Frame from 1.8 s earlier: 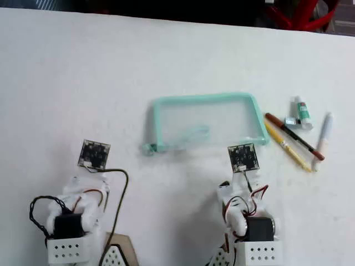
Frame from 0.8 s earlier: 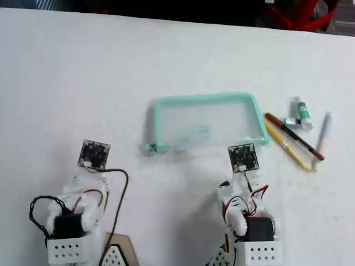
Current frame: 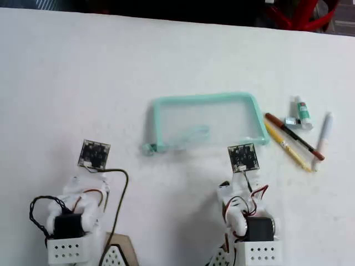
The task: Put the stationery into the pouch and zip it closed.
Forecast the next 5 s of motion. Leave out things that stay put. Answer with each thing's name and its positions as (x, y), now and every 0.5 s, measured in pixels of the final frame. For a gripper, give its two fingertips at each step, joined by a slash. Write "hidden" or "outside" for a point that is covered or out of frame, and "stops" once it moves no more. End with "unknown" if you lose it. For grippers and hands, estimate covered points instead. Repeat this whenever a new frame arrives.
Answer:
left gripper: (90, 184)/(94, 185) (90, 184)/(94, 185) (91, 181)/(94, 181) (90, 170)/(93, 170) (87, 147)/(90, 147) (94, 128)/(98, 129) (110, 115)/(113, 116) (103, 112)/(112, 114) (103, 103)/(117, 105) (92, 114)/(113, 114) (89, 121)/(113, 114)
right gripper: (237, 185)/(241, 184) (237, 185)/(241, 184) (237, 185)/(241, 184) (237, 185)/(241, 184) (237, 185)/(241, 184) (237, 185)/(241, 184) (237, 185)/(241, 184) (237, 185)/(241, 184) (237, 185)/(241, 184) (234, 178)/(243, 177) (230, 175)/(244, 172)

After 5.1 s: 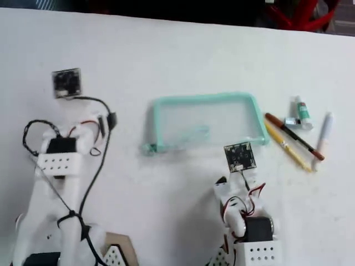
left gripper: (89, 122)/(114, 113) (87, 119)/(110, 109) (85, 118)/(106, 106) (81, 118)/(102, 106) (78, 118)/(98, 105) (78, 118)/(98, 105) (72, 115)/(92, 101) (70, 115)/(89, 101) (68, 115)/(87, 101) (67, 115)/(85, 101) (54, 116)/(72, 101)
right gripper: (230, 175)/(244, 172) (218, 157)/(235, 149) (204, 149)/(222, 136) (184, 153)/(202, 140) (165, 158)/(182, 143) (176, 158)/(193, 145) (168, 160)/(178, 143) (160, 159)/(168, 142) (151, 159)/(158, 142) (144, 159)/(150, 141) (149, 157)/(152, 140)

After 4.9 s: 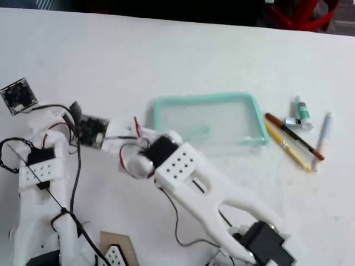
translucent teal zipper pouch: (209, 122) (209, 122) (209, 122) (209, 122) (212, 121) (214, 120) (212, 117) (201, 116) (185, 118) (168, 121) (166, 125)
left gripper: (58, 115)/(77, 101) (39, 120)/(56, 104) (32, 122)/(47, 105) (32, 122)/(47, 105) (32, 120)/(47, 104) (31, 120)/(46, 103) (31, 120)/(46, 103) (48, 120)/(68, 109) (75, 121)/(104, 120) (103, 122)/(141, 131) (113, 123)/(151, 135)
right gripper: (149, 157)/(153, 140) (148, 158)/(150, 141) (149, 158)/(149, 142) (153, 154)/(151, 140) (158, 149)/(157, 140) (159, 146)/(158, 142) (158, 133)/(158, 129) (163, 110)/(164, 107) (171, 87)/(173, 84) (179, 64)/(183, 62) (168, 74)/(171, 72)

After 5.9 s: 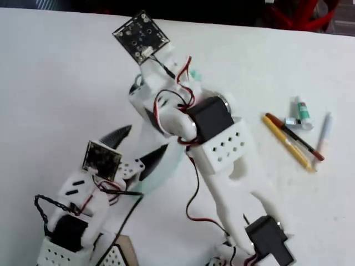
translucent teal zipper pouch: (163, 131) (153, 131) (152, 130) (150, 129) (148, 128) (148, 127) (147, 127) (145, 126) (144, 124) (144, 123) (142, 121)
left gripper: (132, 125)/(169, 144) (133, 125)/(148, 135) (134, 125)/(143, 133) (131, 125)/(141, 131) (127, 125)/(139, 129) (126, 125)/(138, 128) (126, 128)/(147, 135) (124, 128)/(146, 137) (123, 126)/(138, 132) (121, 125)/(134, 128) (121, 125)/(133, 127)
right gripper: (148, 93)/(150, 90) (139, 100)/(142, 98) (138, 101)/(141, 98) (138, 99)/(141, 97) (138, 98)/(141, 96) (138, 97)/(141, 95) (138, 98)/(141, 95) (134, 101)/(137, 99) (134, 97)/(136, 95) (137, 88)/(140, 86) (144, 77)/(147, 75)

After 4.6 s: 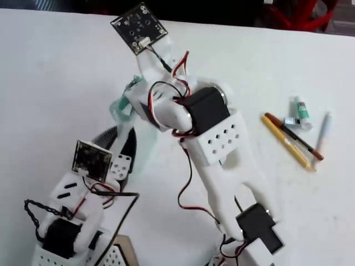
translucent teal zipper pouch: (144, 122) (141, 121) (139, 119) (139, 119) (139, 120) (143, 120) (147, 126) (148, 130) (150, 125) (154, 117) (169, 105)
left gripper: (121, 125)/(134, 127) (120, 125)/(133, 126) (120, 125)/(133, 126) (120, 125)/(133, 126) (120, 126)/(133, 127) (120, 130)/(139, 135) (120, 133)/(147, 141) (121, 133)/(148, 141) (124, 130)/(148, 135) (129, 125)/(151, 126) (146, 114)/(164, 116)
right gripper: (138, 86)/(141, 84) (145, 75)/(148, 73) (153, 65)/(156, 63) (149, 65)/(162, 59) (173, 65)/(194, 58) (200, 95)/(220, 91) (194, 127)/(211, 122) (189, 135)/(205, 129) (206, 130)/(223, 127) (235, 120)/(253, 121) (246, 116)/(264, 119)

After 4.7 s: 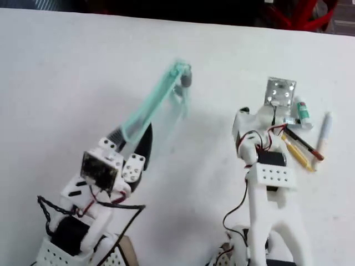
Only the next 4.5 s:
translucent teal zipper pouch: (155, 114) (177, 100) (195, 106) (195, 118) (184, 122) (186, 120) stops
left gripper: (131, 122)/(151, 122) (155, 109)/(172, 111) (175, 109)/(190, 115) (166, 122)/(195, 133) (155, 127)/(184, 134) (158, 126)/(185, 134) stops
right gripper: (247, 116)/(265, 119) (246, 116)/(263, 119) (250, 115)/(268, 117) (250, 115)/(268, 117) (268, 114)/(286, 117) (288, 108)/(305, 109) (293, 110)/(309, 109) (294, 114)/(310, 113) stops

